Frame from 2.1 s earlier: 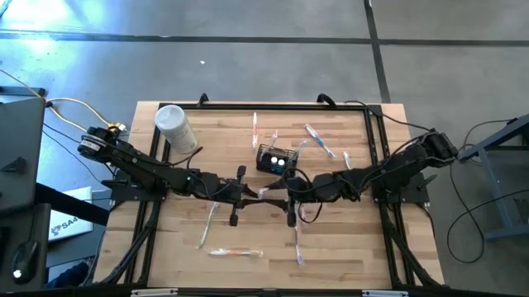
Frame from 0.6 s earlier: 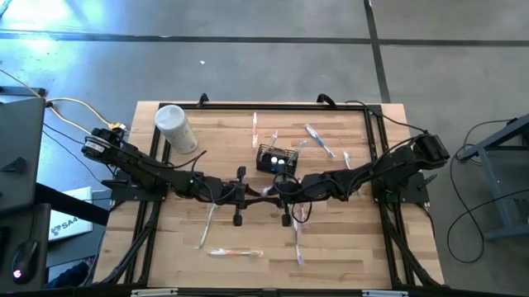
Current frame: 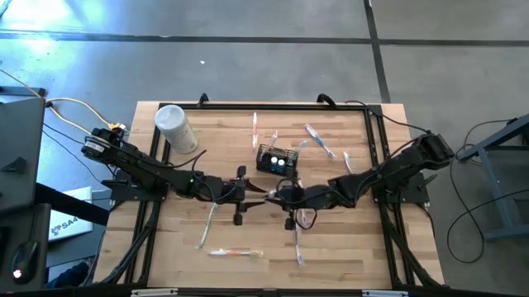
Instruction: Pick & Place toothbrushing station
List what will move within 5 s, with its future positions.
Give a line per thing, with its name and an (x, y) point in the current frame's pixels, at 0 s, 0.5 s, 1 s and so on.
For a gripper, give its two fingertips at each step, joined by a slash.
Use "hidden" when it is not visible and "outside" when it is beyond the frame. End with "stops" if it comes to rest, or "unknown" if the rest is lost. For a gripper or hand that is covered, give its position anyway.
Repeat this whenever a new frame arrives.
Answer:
wrapped purple toothbrush: (272, 196) (290, 181) (308, 166) (307, 153) (300, 148) (297, 149) stops
robot's left gripper: (267, 192)/(267, 202) (266, 190)/(265, 205) (264, 191)/(264, 205) (264, 190)/(264, 205) (264, 191)/(263, 205) (264, 191)/(263, 205) (264, 191)/(264, 205) (263, 191)/(263, 205) (263, 191)/(263, 205) (253, 191)/(253, 204) (243, 203)/(244, 214)
robot's right gripper: (265, 199)/(265, 198) (303, 179)/(303, 178) (317, 170)/(317, 169) (303, 149)/(303, 148) (294, 143)/(294, 143) (292, 147)/(292, 146) (292, 149)/(292, 148) (289, 153)/(293, 146) (291, 154)/(295, 146) (301, 165)/(304, 154) (304, 171)/(308, 161)

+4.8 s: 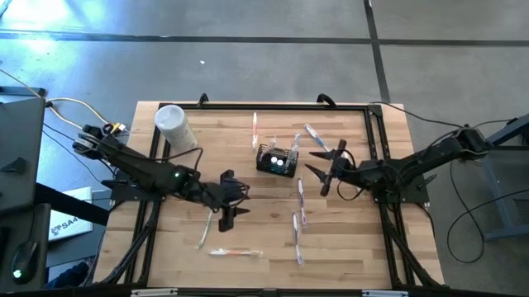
wrapped green toothbrush: (207, 225) (207, 225) (207, 225) (207, 225) (207, 225) (207, 225) (204, 221) (208, 211) (235, 182) (255, 158) (263, 143)
robot's left gripper: (250, 198)/(250, 210) (224, 211)/(228, 221) (211, 213)/(219, 220) (206, 209)/(214, 215) (203, 211)/(210, 216) (201, 214)/(209, 219) (202, 214)/(206, 217) (206, 212)/(207, 212) (228, 187)/(229, 187) (258, 149)/(258, 149) (263, 138)/(263, 138)
robot's right gripper: (304, 164)/(308, 154) (305, 187)/(307, 176) (305, 192)/(305, 181) (305, 195)/(305, 184) (307, 200)/(306, 189) stops

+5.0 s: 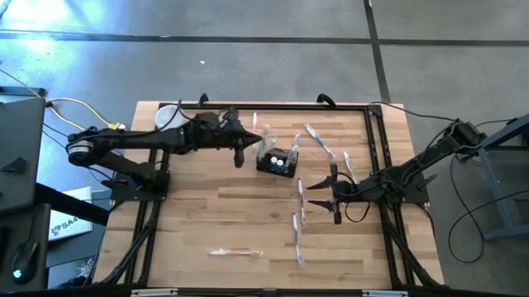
robot's left gripper: (263, 138)/(263, 138) (264, 134)/(264, 134) (268, 136)/(268, 136) (263, 135)/(263, 135) (260, 139)/(260, 139) (262, 144)/(262, 144) (269, 148)/(269, 148) (271, 146)/(271, 146) (270, 147)/(270, 147) (269, 144)/(270, 148) (270, 141)/(273, 150)

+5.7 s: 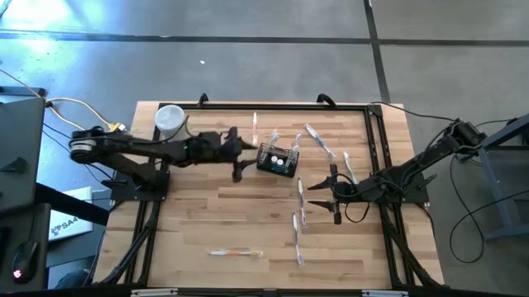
wrapped orange toothbrush: (236, 252) (236, 252) (236, 252) (236, 252) (236, 252) (236, 252) (237, 248) (243, 224) (260, 174) (258, 147) (264, 144)
robot's left gripper: (260, 148)/(261, 159) (244, 200)/(242, 212) (241, 236)/(238, 248) (237, 244)/(234, 256) (237, 246)/(233, 258) (233, 246)/(232, 248) (234, 239)/(234, 240) (242, 220)/(241, 221) (260, 176)/(260, 177) (260, 148)/(260, 149) (266, 141)/(266, 142)

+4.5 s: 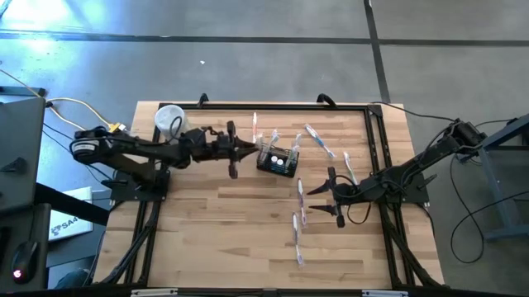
wrapped orange toothbrush: (258, 147) (264, 144) (267, 146) (268, 148) (270, 148) stops
robot's left gripper: (260, 148)/(260, 149) (266, 141)/(266, 142) (268, 145)/(268, 146) (269, 150)/(269, 151) (269, 154)/(270, 155) (269, 154)/(270, 155) (269, 153)/(270, 155) (270, 154)/(270, 156) (271, 152)/(272, 157) stops

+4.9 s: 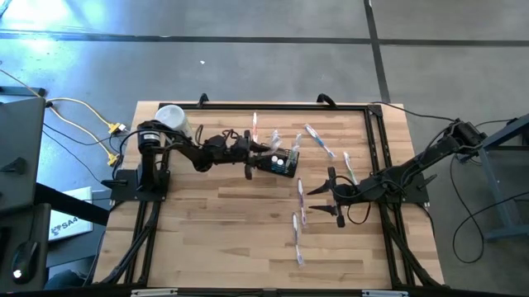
wrapped green toothbrush: (352, 174) (352, 174) (352, 174) (352, 174) (352, 174) (352, 174) (353, 174) (353, 174) (354, 174) (347, 174) (306, 174)
robot's left gripper: (272, 150)/(273, 157) (272, 150)/(272, 157) (267, 151)/(265, 158) (260, 155)/(259, 163) (256, 159)/(255, 166) (247, 164)/(247, 170) (246, 164)/(245, 171) stops
robot's right gripper: (308, 207)/(306, 195) (313, 215)/(310, 204) (318, 187)/(321, 178) (344, 168)/(350, 164) (343, 170)/(355, 163) (347, 165)/(359, 159) (345, 168)/(357, 162) (346, 167)/(351, 165) (350, 166)/(350, 166) (339, 166)/(339, 166) (301, 171)/(301, 170)

